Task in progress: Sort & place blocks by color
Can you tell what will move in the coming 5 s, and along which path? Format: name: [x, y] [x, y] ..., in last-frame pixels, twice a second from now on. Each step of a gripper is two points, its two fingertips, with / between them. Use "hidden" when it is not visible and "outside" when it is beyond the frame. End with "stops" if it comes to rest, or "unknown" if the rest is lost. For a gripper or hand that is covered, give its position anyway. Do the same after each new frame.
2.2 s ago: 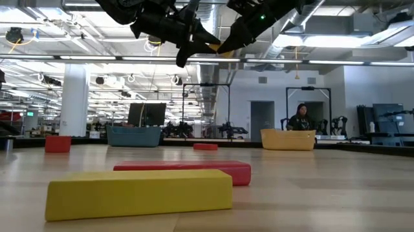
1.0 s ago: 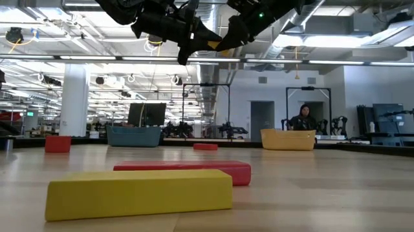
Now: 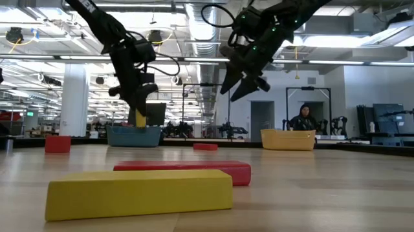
yellow block: [140, 117] [136, 133] stops
yellow block: [139, 194] [139, 194] [139, 194] [139, 194] [139, 194] [139, 194] [139, 194] [134, 190] [125, 187] [133, 188] [156, 184]
robot's left gripper: [139, 115]/[143, 115] [131, 126]/[139, 126] [146, 89]/[154, 86] [156, 44]/[165, 32] [146, 22]/[154, 6] outside outside outside outside [92, 9]/outside [67, 13]/outside
robot's right gripper: [221, 93]/[231, 101] [220, 94]/[230, 102] [222, 89]/[228, 98] [201, 43]/[202, 54] [202, 11]/[201, 25] [185, 20]/[189, 43] [181, 47]/[185, 83] [182, 163]/[178, 157] [164, 161]/[173, 159] [175, 168]/[173, 167] [207, 190]/[200, 183]

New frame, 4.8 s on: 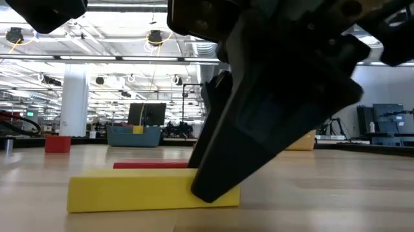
yellow block: [153, 190] [160, 175] [220, 133] [245, 90] [224, 21] [222, 14] [221, 4] [221, 3] stops
robot's left gripper: [78, 11]/outside [67, 16]/outside [146, 10]/outside [176, 18]/[177, 3] [209, 10]/outside [197, 13]/[201, 3] [203, 10]/outside [213, 9]/outside outside outside outside
robot's right gripper: [192, 182]/[186, 175] [224, 185]/[218, 184] [236, 71]/[232, 76] [257, 90]/[257, 96] [225, 21]/[227, 28] [222, 14]/[224, 20] [224, 6]/[225, 12] [224, 4]/[225, 10] [224, 1]/[224, 7] outside/[225, 1] outside/[224, 0]

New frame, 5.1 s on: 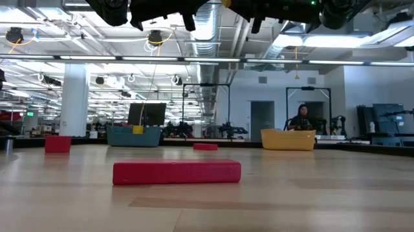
yellow block: [222, 0] [209, 14] [174, 72] [156, 92] [141, 112] [139, 124] hidden hidden hidden hidden hidden
robot's left gripper: outside [205, 12]/[206, 9] [172, 68]/[174, 66] [148, 99]/[150, 98] [140, 104]/[142, 104] [138, 117]/[145, 116] [159, 57]/[164, 53] [156, 54]/[162, 50] [148, 67]/[154, 62] stops
robot's right gripper: outside/[224, 0] [225, 4]/[228, 16] [226, 44]/[232, 57] [219, 66]/[226, 79] [221, 71]/[227, 82] [225, 85]/[233, 95] [218, 73]/[227, 83] [210, 106]/[222, 109] [204, 133]/[217, 131] [206, 139]/[217, 139] [208, 142]/[208, 141]

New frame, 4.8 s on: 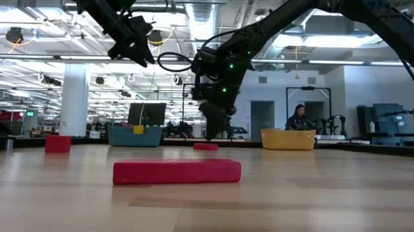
red block: [205, 147] [203, 147] [205, 147] [222, 148] [242, 150] [242, 150] [239, 150] [228, 111] [227, 60] [223, 43] [221, 44]
robot's left gripper: [146, 66]/[153, 63] [145, 67]/[152, 64] [143, 69]/[150, 66] [142, 70]/[149, 67] [142, 69]/[149, 66] [154, 73]/[161, 68] [153, 75]/[160, 71] [157, 77]/[164, 74] [196, 60]/[200, 49] [207, 45]/[210, 32] [209, 44]/[212, 33]
robot's right gripper: [209, 140]/[213, 138] [211, 143]/[211, 143] [212, 145]/[212, 145] [239, 144]/[239, 144] [286, 139]/[286, 139] [241, 137]/[246, 137] [234, 158]/[242, 157] [235, 135]/[239, 139] [224, 61]/[227, 62] [220, 45]/[223, 44] [218, 46]/[221, 44]

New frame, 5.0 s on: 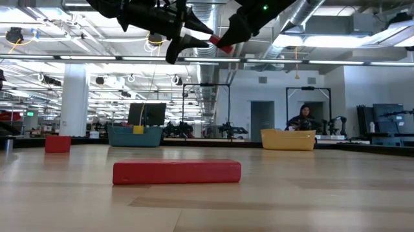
red block: [221, 44] [221, 44] [221, 44] [221, 46] [222, 47] [222, 48] [210, 53] [182, 56] [149, 56] [71, 53] hidden
robot's left gripper: [209, 44]/[212, 33] [209, 44]/[214, 30] [208, 47]/[214, 33] [218, 51]/[224, 37] [216, 52]/[221, 41] [217, 48]/[220, 43] [209, 53]/[210, 51] [182, 48]/[183, 46] [148, 53]/[150, 52] [69, 49]/[70, 47] outside
robot's right gripper: [218, 46]/[221, 44] [218, 45]/[220, 43] [219, 47]/[221, 44] [220, 51]/[222, 48] [220, 51]/[222, 47] [219, 49]/[221, 46] [239, 67]/[247, 66] [254, 63]/[260, 66] [248, 49]/[251, 53] [223, 39]/[225, 47] [193, 7]/[198, 19]

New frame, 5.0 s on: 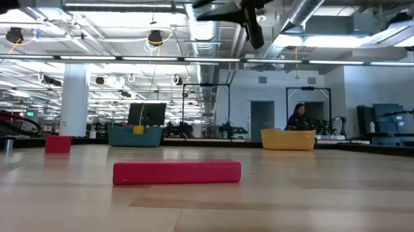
long red block: [177, 172] [177, 172] [177, 172] [177, 172] [177, 172] [181, 170] [183, 136] [181, 27] [179, 12] hidden hidden
robot's left gripper: outside outside outside outside outside outside [32, 55]/[19, 32] [140, 16]/outside [157, 0]/outside outside outside
robot's right gripper: [193, 7]/[198, 19] outside/[166, 11] [164, 12]/[174, 29] [182, 20]/[193, 54] [185, 134]/[188, 140] [210, 184]/[206, 174] [203, 139]/[206, 140] [191, 31]/[195, 38] outside outside outside

